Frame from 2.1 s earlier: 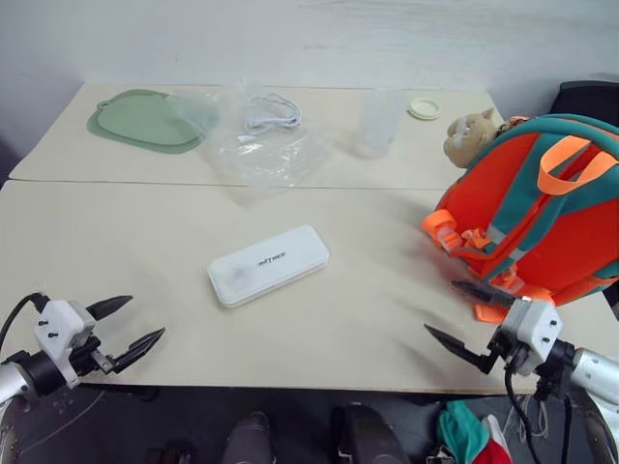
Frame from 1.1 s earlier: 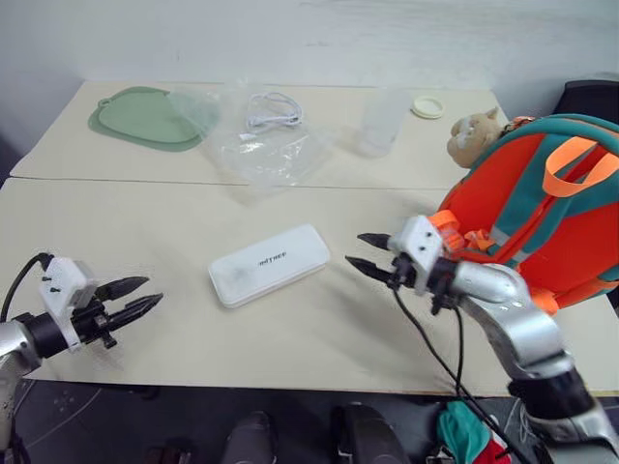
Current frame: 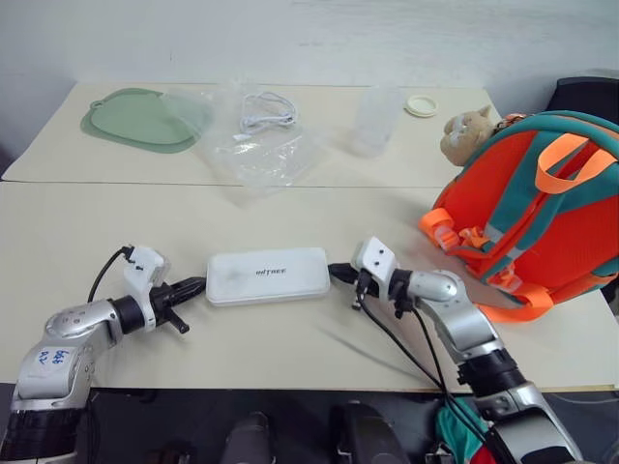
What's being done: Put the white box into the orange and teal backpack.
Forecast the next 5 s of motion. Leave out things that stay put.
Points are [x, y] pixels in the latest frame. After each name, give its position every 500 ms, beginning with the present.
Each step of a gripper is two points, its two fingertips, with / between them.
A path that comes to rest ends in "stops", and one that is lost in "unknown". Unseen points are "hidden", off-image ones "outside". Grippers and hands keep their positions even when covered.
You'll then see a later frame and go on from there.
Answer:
white box: [268, 276] [281, 281] [280, 281] [280, 278] [282, 278] [269, 273] [255, 258] [237, 246] [211, 242] [185, 237] [188, 231]
orange and teal backpack: [540, 210] [540, 210] [540, 210] [540, 210] [540, 210] [542, 209] [544, 208] [542, 208] [482, 215] [422, 222] [398, 227]
plush hamster keychain: [471, 138] [471, 138] [471, 138] [471, 138] [471, 138] [475, 138] [480, 138] [478, 139] [394, 167] [310, 196] [286, 216]
left gripper: [208, 280]/[208, 284] [220, 274]/[221, 279] [230, 274]/[239, 268] [244, 276]/[258, 264] [253, 275]/[260, 268] [240, 272]/[246, 269] [226, 262]/[231, 263] [207, 253]/[212, 258] [182, 250]/[187, 254] [157, 247]/[162, 249] [156, 242]/[161, 244]
right gripper: [328, 266]/[327, 269] [343, 286]/[342, 289] [342, 285]/[341, 288] [342, 277]/[341, 280] [345, 283]/[344, 286] [388, 274]/[386, 278] [443, 257]/[440, 261] [473, 234]/[469, 238] [433, 256]/[430, 260] [393, 278]/[391, 283] [373, 285]/[371, 289]

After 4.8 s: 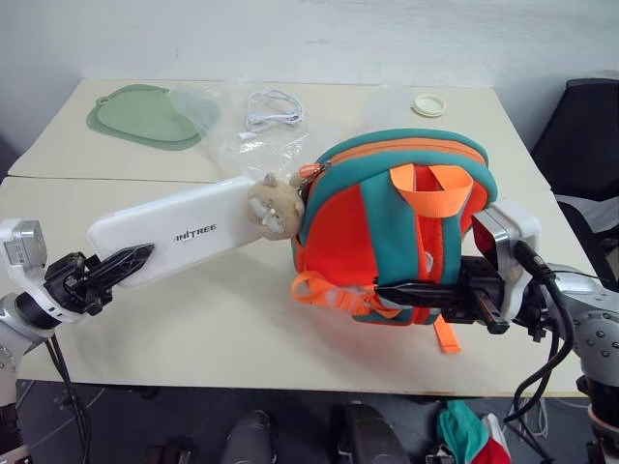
white box: [177, 231] [203, 232] [219, 226] [223, 219] [228, 212] [237, 210] [278, 242] [368, 222] hidden hidden hidden
orange and teal backpack: [395, 224] [403, 230] [407, 235] [409, 233] [411, 231] [414, 231] [421, 238] [442, 237] [445, 234] [437, 235] [432, 232]
plush hamster keychain: [276, 208] [301, 228] [318, 239] [313, 240] [309, 242] [310, 247] [315, 281] [325, 259] [336, 253] [328, 250] [316, 218]
left gripper: [150, 243]/[155, 246] [166, 240]/[171, 243] [172, 232]/[178, 235] [181, 225]/[187, 229] [191, 219]/[196, 223] [201, 216]/[206, 221] [239, 233]/[241, 257] [329, 212]/[325, 238] [387, 218]/[382, 242] [324, 188]/[337, 240] [292, 205]/[290, 253]
right gripper: [376, 285]/[374, 290] [368, 284]/[366, 288] [361, 282]/[359, 286] [362, 284]/[360, 288] [364, 286]/[362, 290] [365, 287]/[363, 291] [362, 292]/[360, 296] [361, 296]/[359, 300] [362, 294]/[360, 298] [361, 294]/[359, 298] [361, 289]/[359, 293]

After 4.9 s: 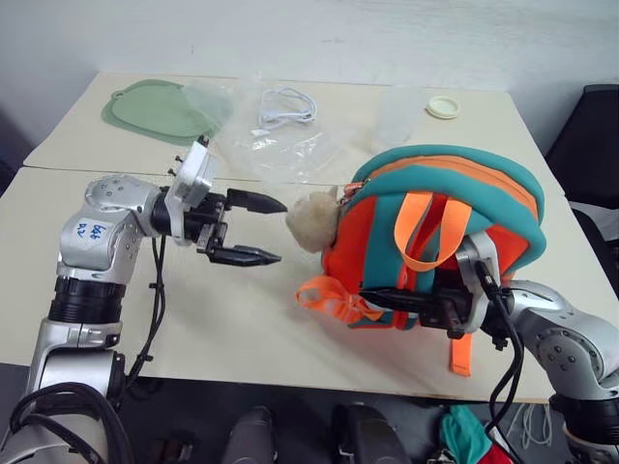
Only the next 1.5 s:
orange and teal backpack: [432, 232] [430, 230] [421, 229] [411, 228]
plush hamster keychain: [314, 221] [325, 204] [296, 199] [267, 193]
left gripper: [287, 210]/[281, 258] [313, 184]/[323, 231] [286, 185]/[290, 213] [258, 187]/[257, 195]

